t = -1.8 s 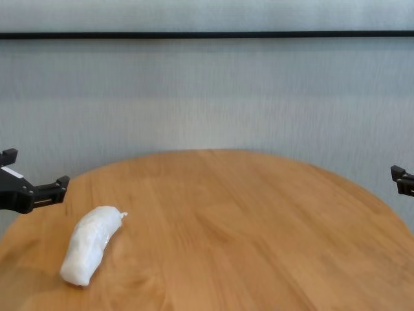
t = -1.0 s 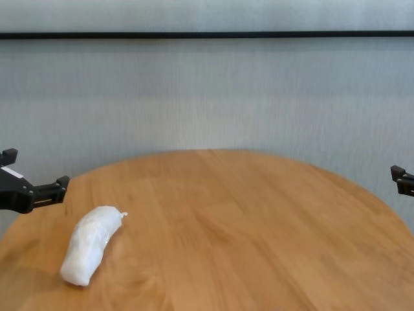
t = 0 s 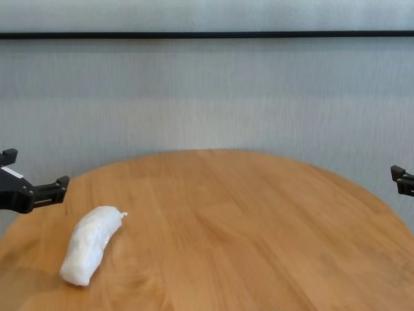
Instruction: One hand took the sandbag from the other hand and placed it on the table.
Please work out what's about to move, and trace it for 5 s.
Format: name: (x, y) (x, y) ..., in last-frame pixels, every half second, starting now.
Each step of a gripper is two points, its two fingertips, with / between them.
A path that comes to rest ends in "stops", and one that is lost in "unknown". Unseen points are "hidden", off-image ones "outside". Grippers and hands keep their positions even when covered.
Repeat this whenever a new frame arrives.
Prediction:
robot's left gripper: (20, 146)/(68, 171) (21, 149)/(69, 174) (26, 164)/(72, 188) (42, 184)/(86, 205) (51, 202)/(95, 221) (53, 213)/(97, 231) (59, 223)/(104, 239) (62, 233)/(107, 247) (61, 240)/(105, 255) stops

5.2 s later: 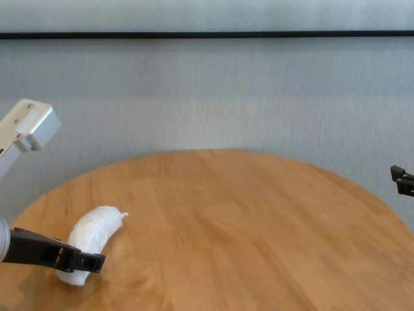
white plastic-wrapped sandbag: (89, 243) (88, 242) (89, 242) (90, 242) (90, 242) (90, 242) (90, 242) (92, 239) (100, 224) (115, 209) (131, 188)
robot's left gripper: (65, 239)/(105, 254) (70, 241)/(99, 252) (73, 243)/(96, 250) (75, 243)/(94, 250) (75, 243)/(93, 250) (75, 243)/(93, 249) (76, 243)/(93, 249) (78, 238)/(95, 244) (85, 225)/(102, 231) (97, 210)/(114, 217) (112, 191)/(128, 199)

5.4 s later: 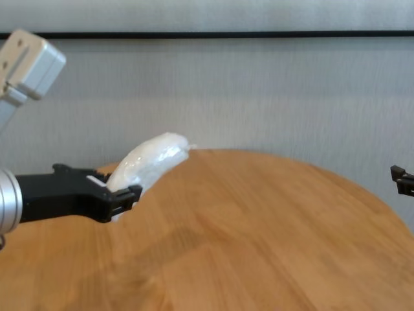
white plastic-wrapped sandbag: (144, 171) (165, 142) (186, 114) (213, 84) (230, 76) (246, 78) (255, 71) (248, 71) stops
robot's left gripper: (127, 170)/(143, 179) (146, 140)/(162, 151) (165, 109)/(181, 119) (188, 82)/(205, 92) (205, 75)/(222, 86) (218, 73)/(235, 85) (225, 66)/(242, 80) (223, 66)/(240, 79) stops

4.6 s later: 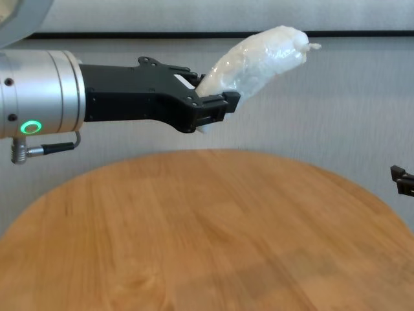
robot's right gripper: (391, 171)/outside (390, 171)/outside (385, 173)/outside (367, 176)/(413, 153) (352, 171)/(396, 150) (336, 165)/(378, 142) (317, 153)/(355, 130) (302, 122)/(335, 103) (292, 85)/(319, 83) (278, 71)/(299, 80) (272, 56)/(289, 73)

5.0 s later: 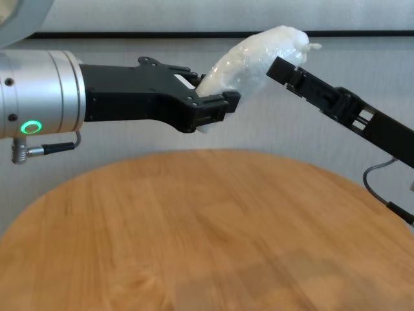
robot's right gripper: (272, 56)/(289, 73) (266, 40)/(282, 66) (259, 39)/(275, 69) (246, 36)/(262, 67) (235, 35)/(252, 66) (233, 36)/(249, 66) (235, 39)/(248, 62) (236, 41)/(247, 60) (237, 41)/(247, 60) (235, 43)/(246, 62) (234, 45)/(244, 64)

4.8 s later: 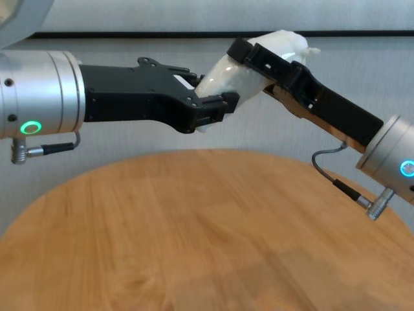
white plastic-wrapped sandbag: (247, 75) (247, 78) (245, 82) (244, 85) (245, 87) (253, 90) (260, 99) (273, 117) (293, 134) (321, 143) (362, 161)
robot's left gripper: (221, 68)/(238, 81) (221, 67)/(239, 81) (218, 64)/(244, 84) (212, 59)/(251, 89) (208, 56)/(252, 89) (189, 44)/(236, 72) (152, 40)/(203, 60) (128, 56)/(182, 72) (94, 65)/(152, 81) (76, 70)/(135, 87) (76, 69)/(135, 86)
robot's right gripper: (234, 44)/(245, 63) (233, 47)/(244, 66) (232, 51)/(243, 70) (232, 54)/(243, 73) (234, 57)/(245, 75) (242, 61)/(254, 79) (249, 72)/(262, 88) (259, 93)/(273, 106) (277, 108)/(293, 119) (306, 121)/(322, 130) (337, 139)/(354, 145)

